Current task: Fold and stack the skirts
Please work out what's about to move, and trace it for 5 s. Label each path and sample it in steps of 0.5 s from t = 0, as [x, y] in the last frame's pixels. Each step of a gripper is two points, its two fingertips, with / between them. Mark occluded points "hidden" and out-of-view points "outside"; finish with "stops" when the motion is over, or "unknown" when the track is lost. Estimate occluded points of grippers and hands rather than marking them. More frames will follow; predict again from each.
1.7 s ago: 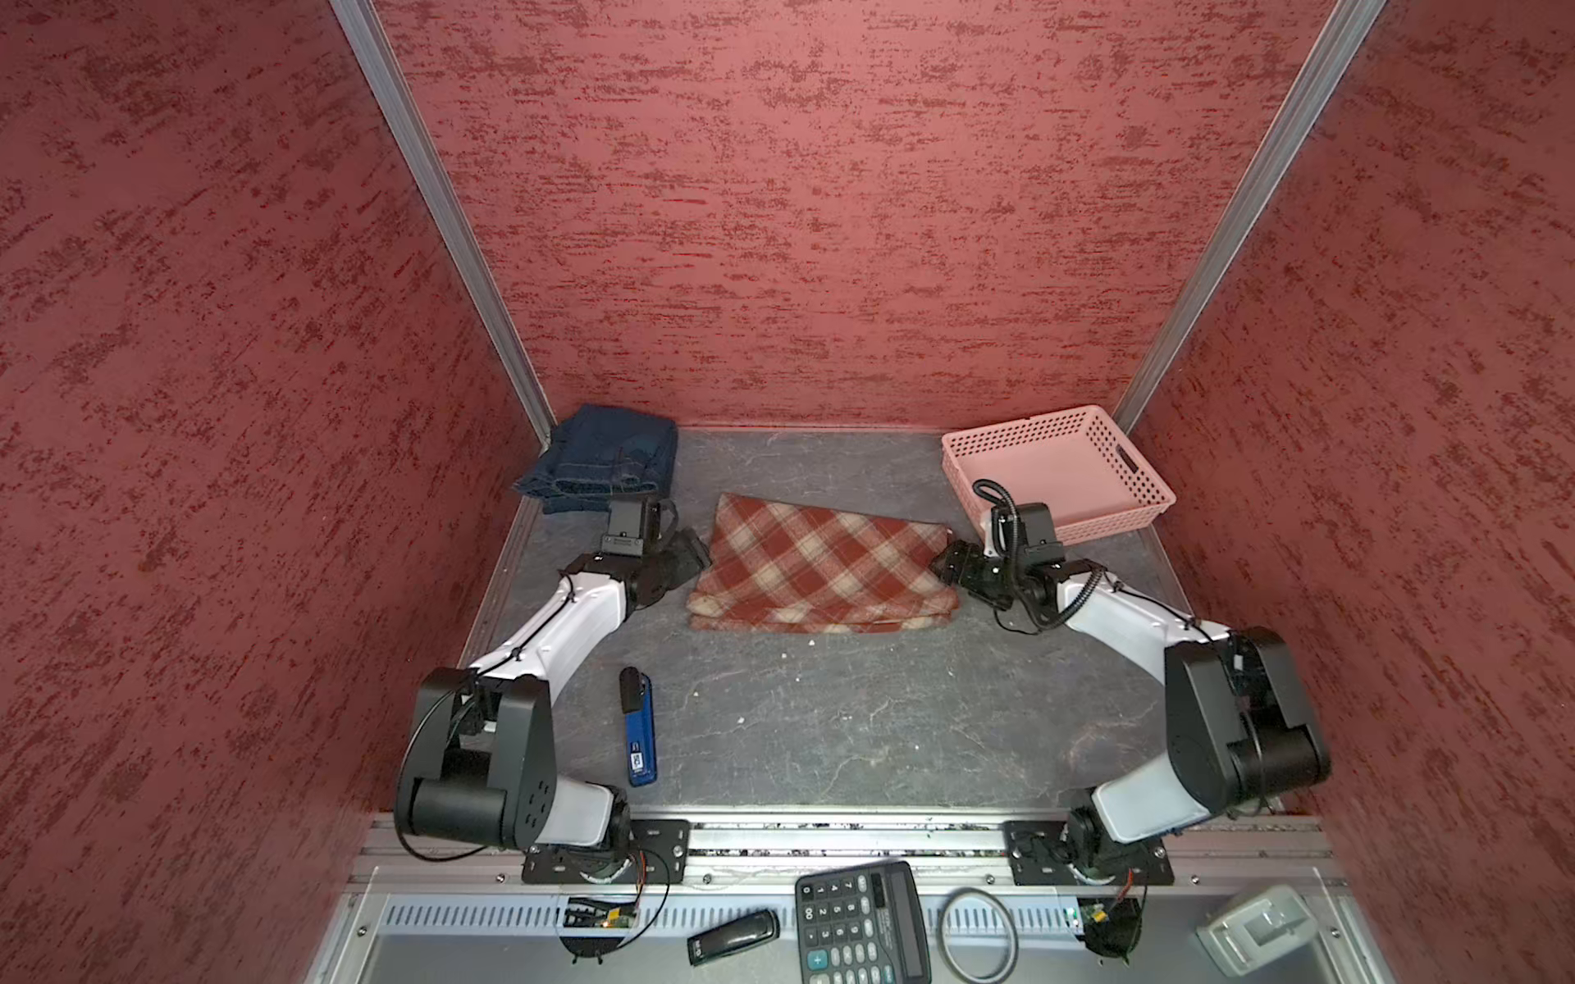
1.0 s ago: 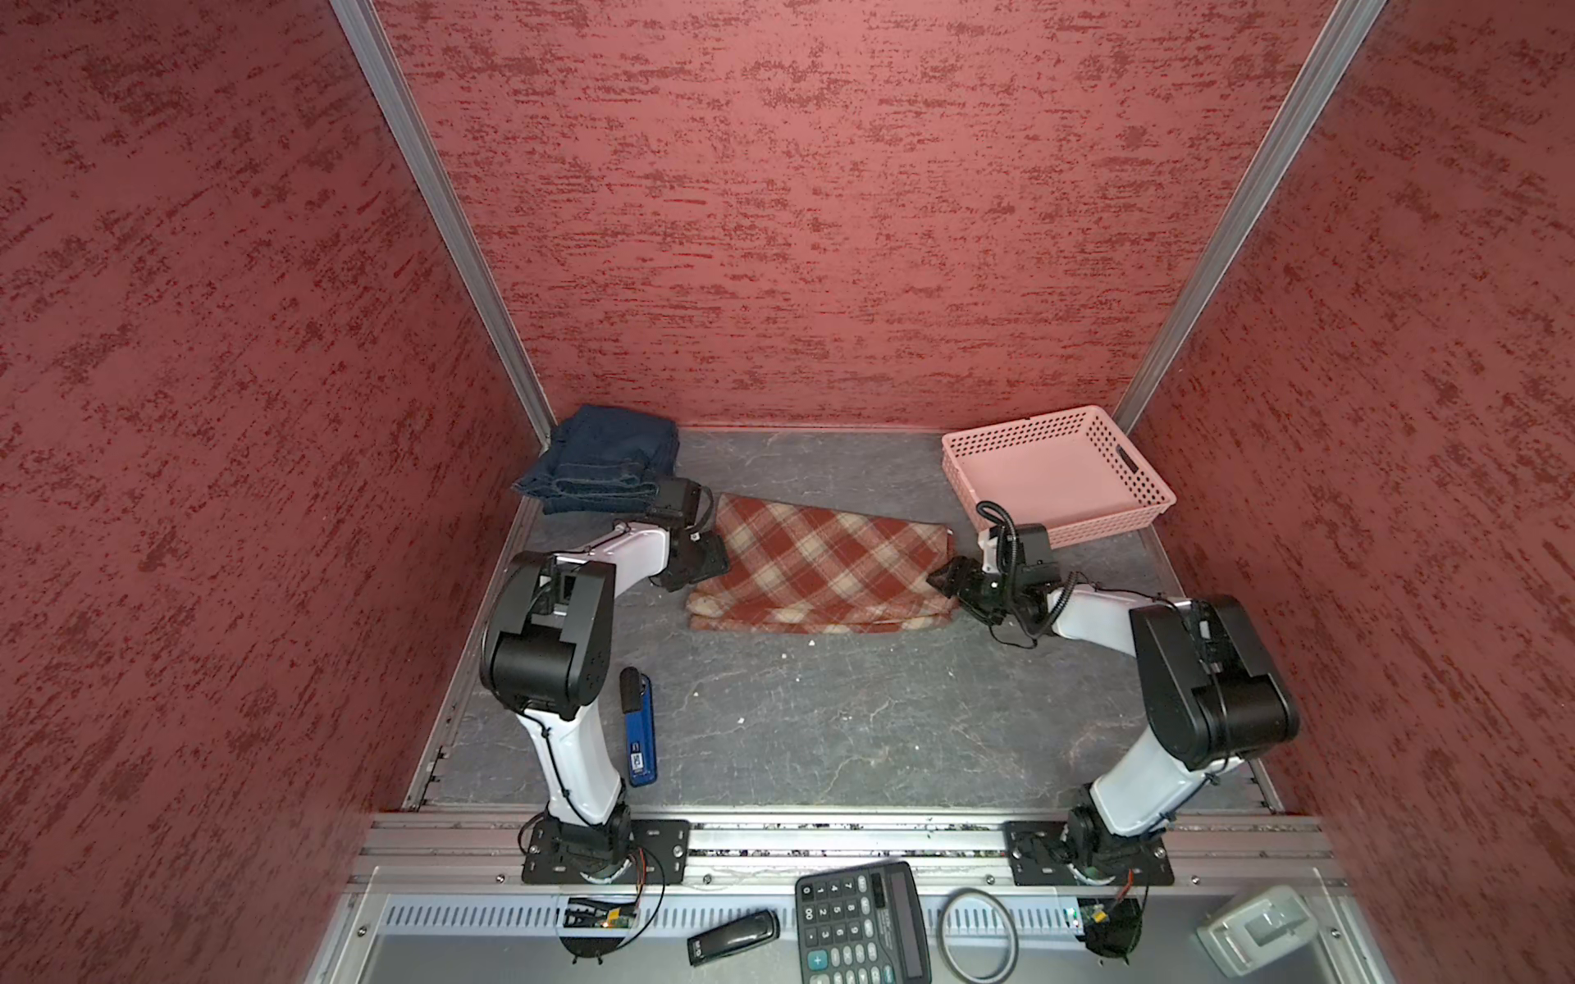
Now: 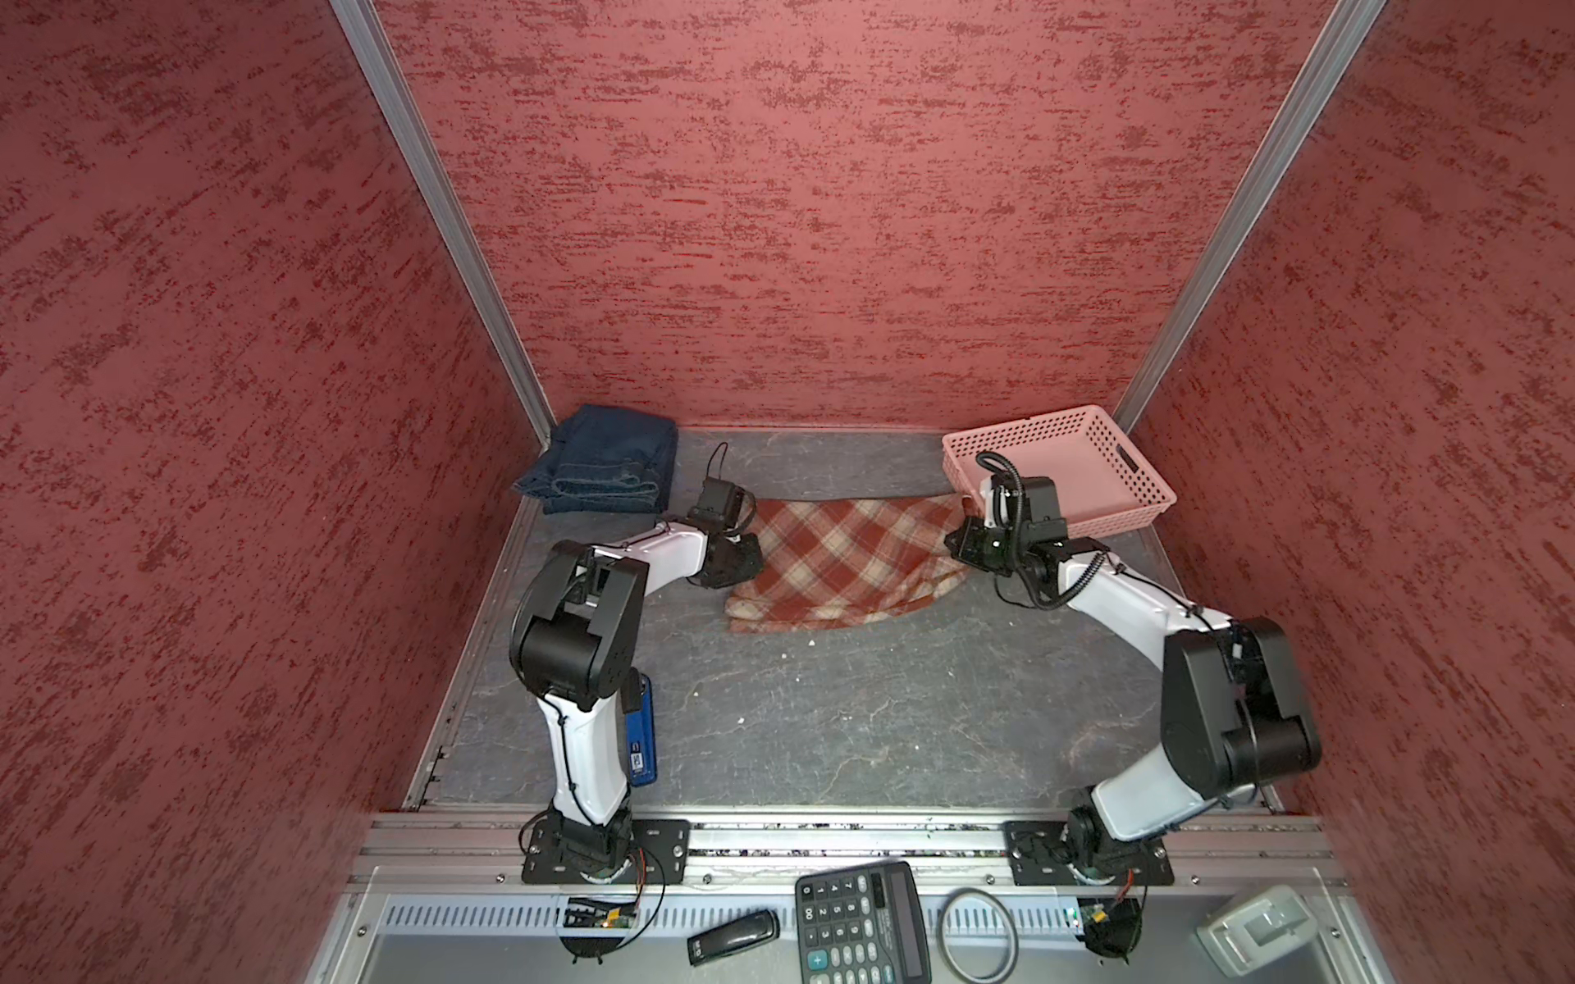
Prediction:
robot's left gripper: [749, 573]/[755, 572] [783, 580]/[789, 578] [785, 582]/[790, 580] [784, 583]/[790, 581] [753, 593]/[782, 578] [743, 563]/[773, 546] [796, 537]/[824, 524] [787, 546]/[812, 532] [781, 541]/[813, 523] [740, 528]/[779, 514] [742, 558]/[781, 547]
robot's right gripper: [945, 540]/[949, 541] [881, 512]/[885, 512] [813, 543]/[852, 545] [862, 519]/[897, 526] [857, 541]/[878, 545] [851, 557]/[864, 560] [853, 598]/[861, 600] [828, 615]/[836, 615] [831, 575]/[852, 572] [867, 549]/[901, 558] [863, 573]/[894, 583]

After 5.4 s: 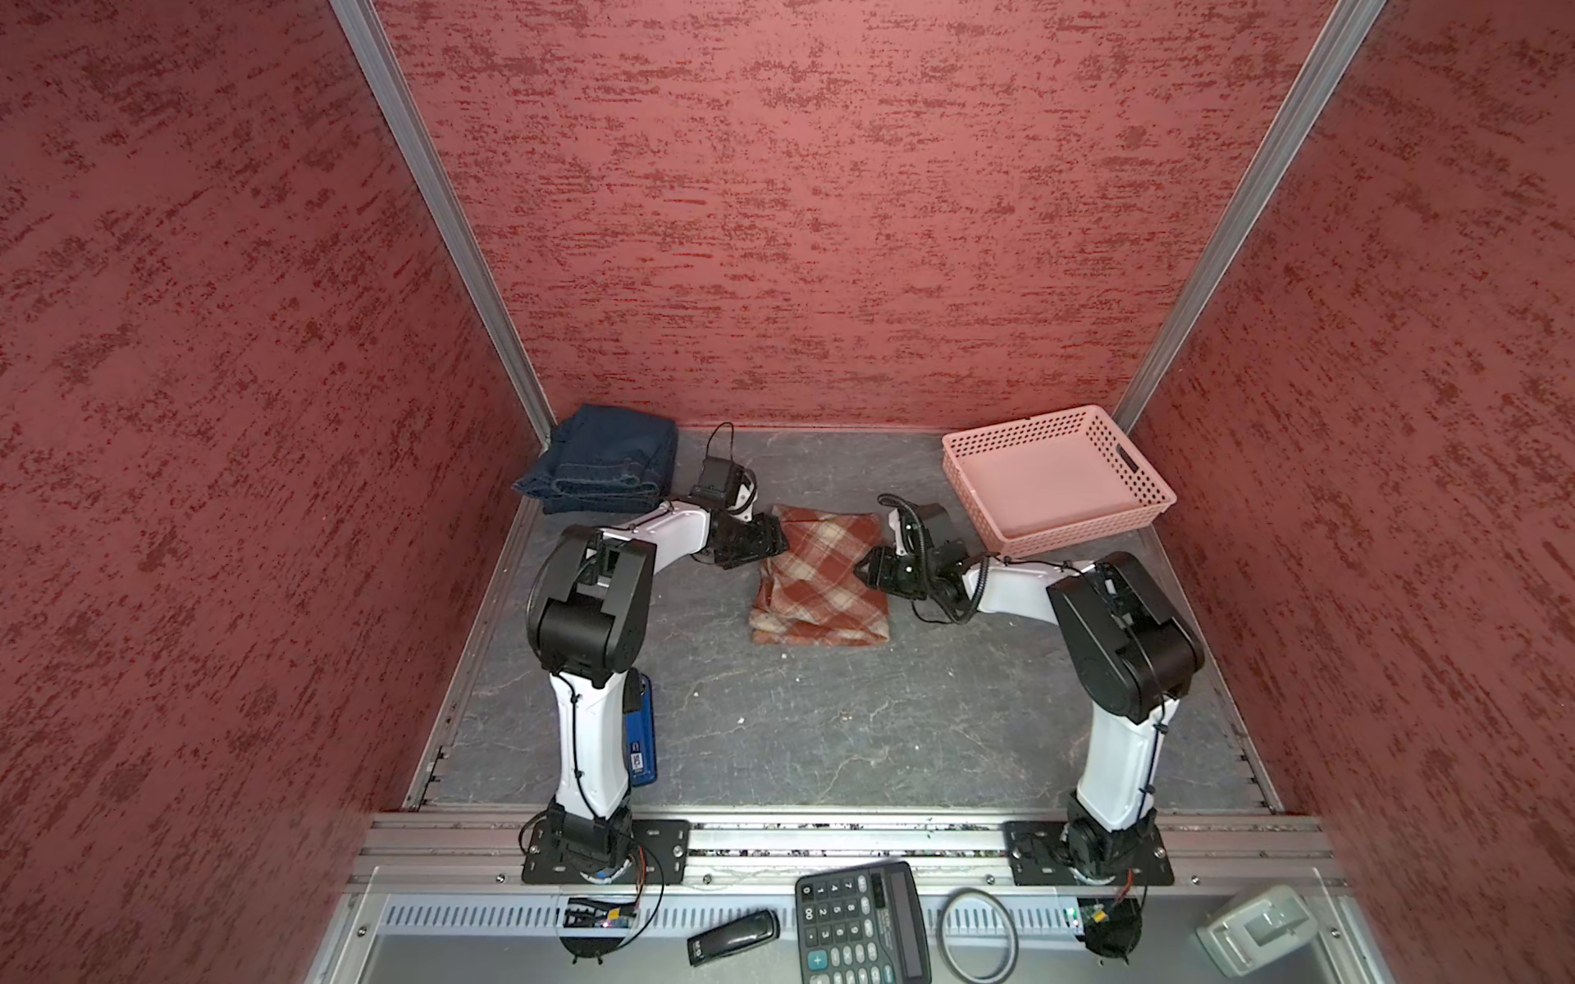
red plaid skirt: [822, 578] [819, 573] [817, 561] [752, 480] [682, 411] [622, 420] [597, 430] [596, 443] [596, 455] stops
robot's left gripper: [757, 557]/[789, 547] [776, 552]/[798, 542] [790, 529]/[794, 527] [738, 437]/[741, 434] [670, 386]/[672, 381] [608, 381]/[610, 376] [571, 426]/[574, 421] [536, 470]/[570, 428] [535, 489]/[584, 454] [580, 458]/[634, 436] [587, 505]/[645, 492]
robot's right gripper: [857, 569]/[878, 576] [847, 561]/[864, 567] [852, 554]/[873, 561] [879, 520]/[906, 527] [881, 518]/[909, 525] [882, 517]/[910, 525] [882, 512]/[909, 519] [877, 516]/[906, 523] [871, 517]/[906, 525] [941, 494]/[994, 500] [1028, 533]/[1089, 549]

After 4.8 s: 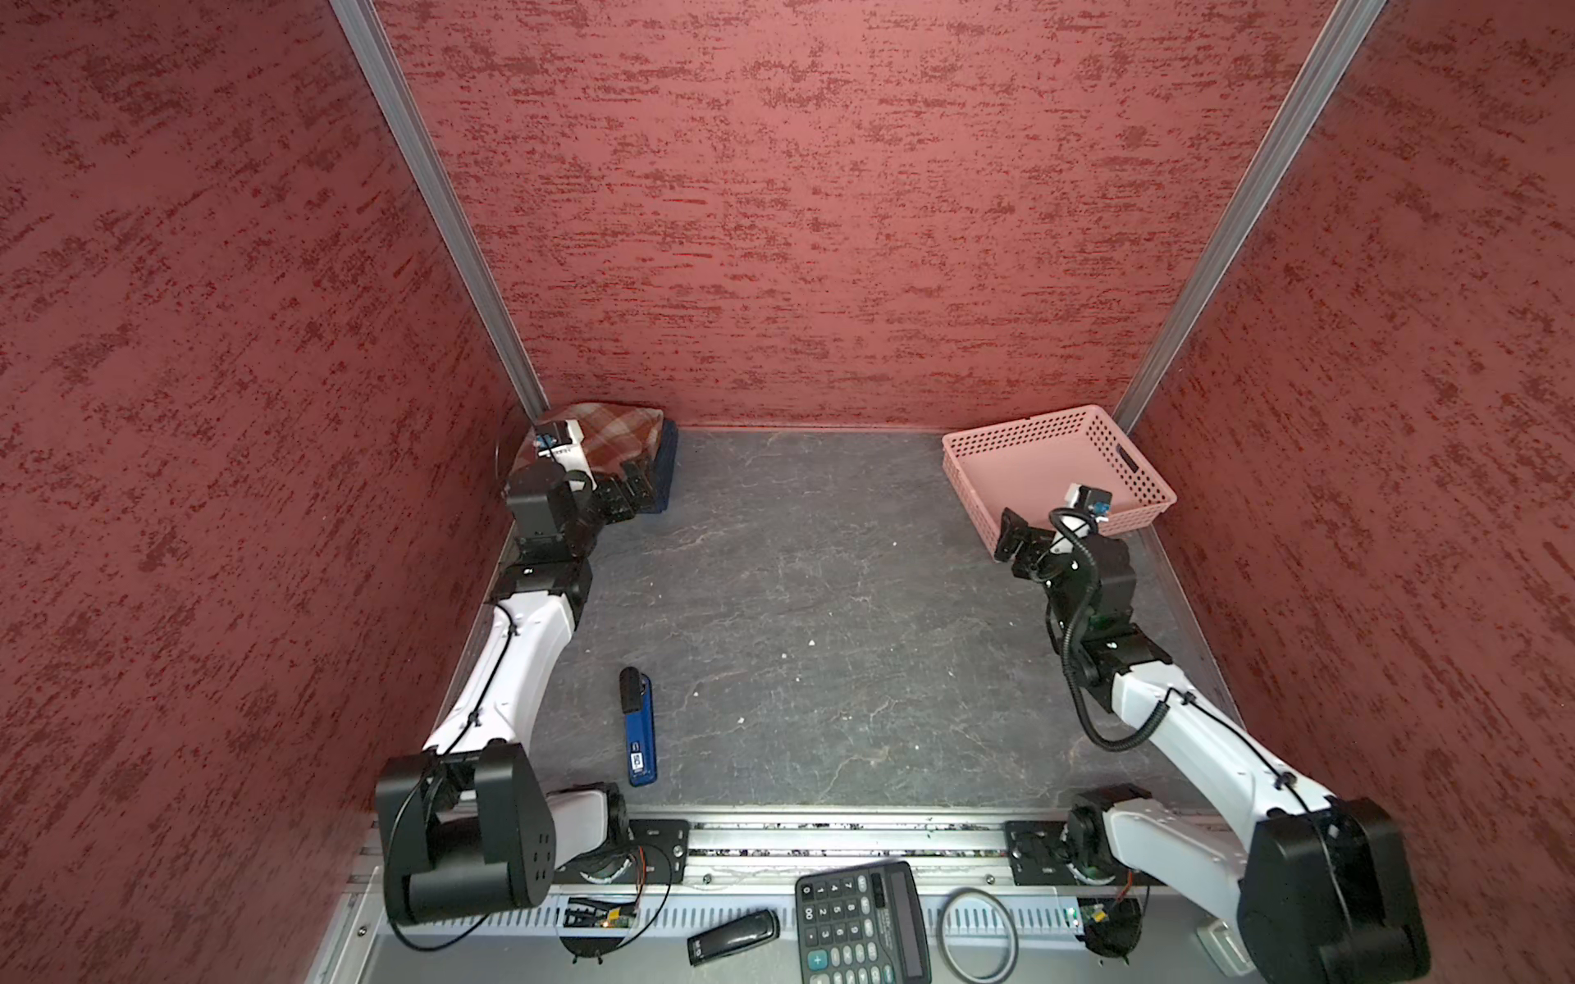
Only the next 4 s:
robot's left gripper: [591, 473]/[647, 459] [587, 548]/[642, 533] [580, 531]/[635, 519] [564, 528]/[620, 515] [599, 510]/[653, 503] [624, 521]/[678, 519] [600, 513]/[658, 507] [612, 572]/[669, 565] [606, 555]/[663, 547]
robot's right gripper: [1006, 513]/[1066, 524] [1045, 550]/[1106, 569] [1058, 550]/[1118, 568] [1045, 555]/[1103, 570] [1044, 552]/[1103, 566] stops

